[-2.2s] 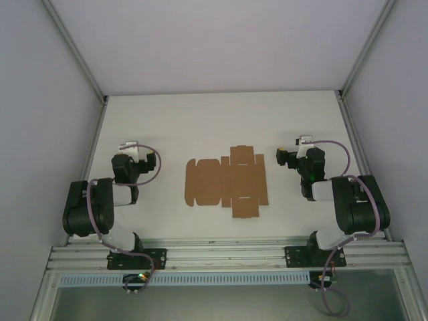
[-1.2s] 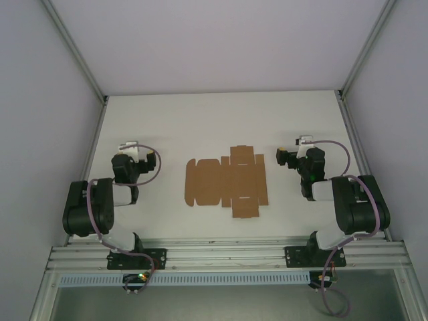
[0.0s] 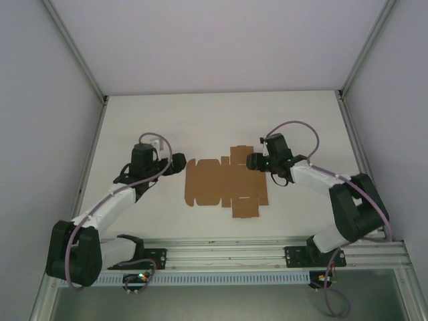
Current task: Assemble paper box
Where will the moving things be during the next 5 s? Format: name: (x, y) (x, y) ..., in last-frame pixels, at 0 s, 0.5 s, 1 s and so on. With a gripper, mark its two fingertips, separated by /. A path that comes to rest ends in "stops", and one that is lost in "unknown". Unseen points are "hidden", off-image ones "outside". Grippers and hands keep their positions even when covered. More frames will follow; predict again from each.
brown cardboard box: (228, 182) (225, 179) (224, 177) (225, 172) (227, 158) (230, 139) (230, 137) (225, 150) (221, 172) (221, 177) (218, 177)
robot's left gripper: (163, 160)/(183, 156) (178, 175)/(197, 171) (187, 177)/(201, 172) (198, 166)/(203, 164) (202, 149)/(203, 149) (201, 136)/(201, 136) (199, 134)/(200, 134) (169, 143)/(189, 140) (158, 157)/(175, 148) (195, 140)/(208, 137) (210, 146)/(217, 144)
robot's right gripper: (250, 159)/(262, 159) (252, 166)/(259, 168) (252, 166)/(258, 167) (250, 165)/(257, 166) (258, 151)/(270, 154) (262, 152)/(272, 152) (261, 150)/(263, 150) (258, 156)/(258, 156) (248, 160)/(248, 160) (236, 150)/(236, 150) (236, 149)/(236, 149)

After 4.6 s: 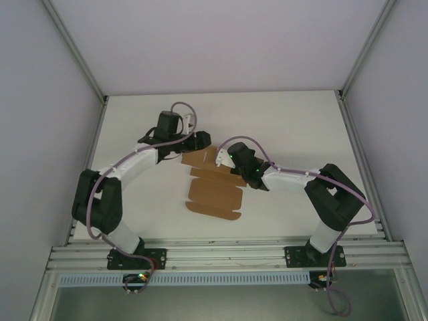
brown cardboard box: (220, 177) (217, 177) (218, 175) (221, 172) (220, 169) (219, 168) (219, 168) (222, 170) (225, 177) (225, 175) (226, 173)
robot's left gripper: (202, 142)/(213, 140) (212, 146)/(218, 144) (212, 147)/(219, 144) (171, 165)/(189, 158) (180, 162)/(196, 158) (197, 162)/(205, 161) (203, 159)/(204, 159) (186, 159)/(202, 158) (153, 161)/(173, 154) (165, 148)/(180, 143) (193, 157)/(199, 157)
robot's right gripper: (237, 151)/(237, 151) (236, 151)/(236, 151) (237, 153)/(237, 153) (246, 149)/(246, 149) (245, 149)/(245, 149) (243, 150)/(243, 150) (242, 151)/(242, 151) (242, 143)/(242, 143) (232, 150)/(232, 150) (231, 147)/(231, 147) (233, 146)/(233, 146)

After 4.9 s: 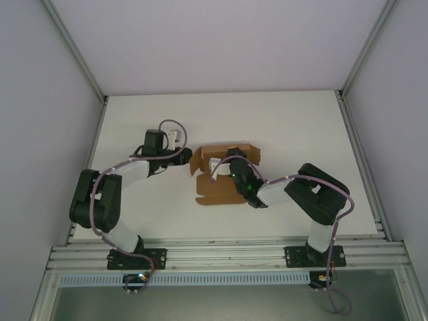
brown cardboard box: (225, 173) (228, 174) (229, 174) (229, 173) (228, 172) (227, 171) (224, 177) stops
robot's left gripper: (188, 154)/(194, 153) (198, 160)/(204, 161) (203, 162)/(211, 165) (205, 158)/(212, 161) (208, 155)/(214, 158) (211, 151)/(212, 151) (214, 153)/(214, 153) (221, 161)/(221, 161) (221, 161)/(221, 161) (219, 157)/(224, 161) (220, 156)/(220, 156)
robot's right gripper: (232, 146)/(232, 146) (234, 146)/(234, 146) (236, 148)/(236, 148) (236, 152)/(236, 152) (236, 154)/(236, 154) (235, 156)/(236, 154) (242, 164)/(257, 144) (229, 148)/(244, 140) (224, 159)/(233, 155) (225, 159)/(232, 156) (226, 156)/(238, 152)

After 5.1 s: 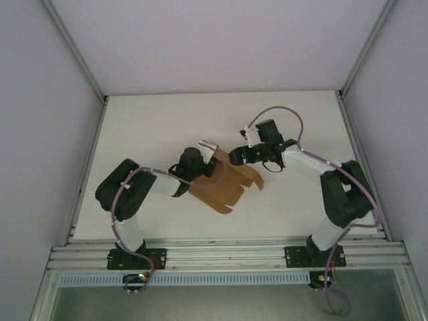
brown cardboard box: (223, 179) (215, 171) (215, 174) (217, 172) (218, 170) (217, 170) (216, 169) stops
robot's left gripper: (216, 154)/(217, 154) (203, 147)/(204, 148) (203, 152)/(204, 152) (206, 152)/(206, 152) (203, 148)/(204, 149) (201, 148)/(201, 148) stops
robot's right gripper: (230, 156)/(244, 152) (247, 153)/(268, 146) (236, 153)/(256, 146) (243, 146)/(265, 143) (254, 161)/(276, 158) (253, 160)/(275, 158) (250, 162)/(271, 159) (235, 153)/(253, 148) (233, 153)/(253, 148) (261, 157)/(283, 151) (247, 159)/(258, 153)

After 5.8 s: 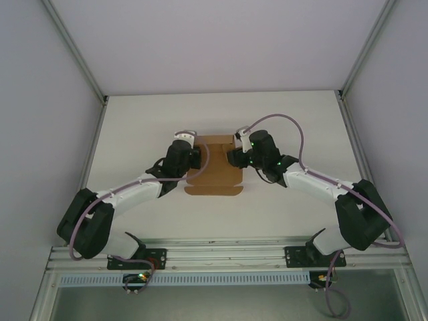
brown cardboard box: (215, 165) (220, 162) (226, 159) (227, 159) (224, 159) (216, 169) (207, 181) (209, 186) (213, 188) (217, 190) (220, 190)
robot's left gripper: (197, 147)/(198, 147) (201, 147)/(201, 147) (204, 146)/(205, 146) (206, 147)/(207, 147) (206, 147)/(207, 147) (203, 147)/(203, 147) (211, 162)/(212, 163) (220, 167)/(220, 167) (223, 162)/(223, 168) (225, 149)/(225, 172) (229, 155)/(226, 178)
robot's right gripper: (228, 150)/(236, 147) (236, 143)/(238, 142) (245, 134)/(246, 134) (246, 135)/(250, 135) (240, 140)/(256, 136) (245, 141)/(267, 133) (274, 158)/(299, 158) (278, 165)/(302, 166) (279, 168)/(303, 169) (275, 170)/(298, 169) (272, 170)/(295, 169)

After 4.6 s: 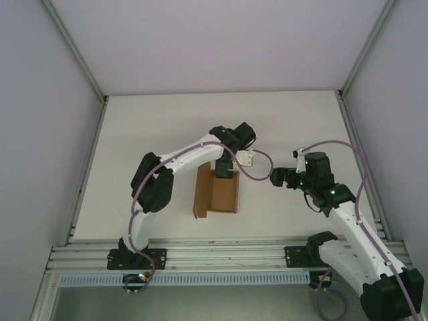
brown cardboard box: (217, 190) (221, 190) (223, 189) (223, 188) (220, 184) (222, 178) (224, 172) (225, 167) (225, 162) (226, 155) (227, 148)
robot's left gripper: (227, 148)/(226, 172) (229, 155)/(227, 177) (215, 112)/(230, 135) (152, 154)/(177, 155) (147, 153)/(172, 151) (157, 151)/(181, 151) (188, 157)/(207, 169) (201, 155)/(206, 160) (203, 155)/(203, 156) (209, 141)/(209, 141) (215, 134)/(215, 134)
robot's right gripper: (274, 170)/(297, 169) (272, 170)/(295, 169) (245, 168)/(263, 158) (223, 173)/(231, 165) (230, 172)/(231, 171) (243, 175)/(245, 175) (232, 164)/(256, 159) (236, 157)/(249, 142) (245, 154)/(246, 153) (245, 137)/(245, 137) (245, 137)/(245, 137)

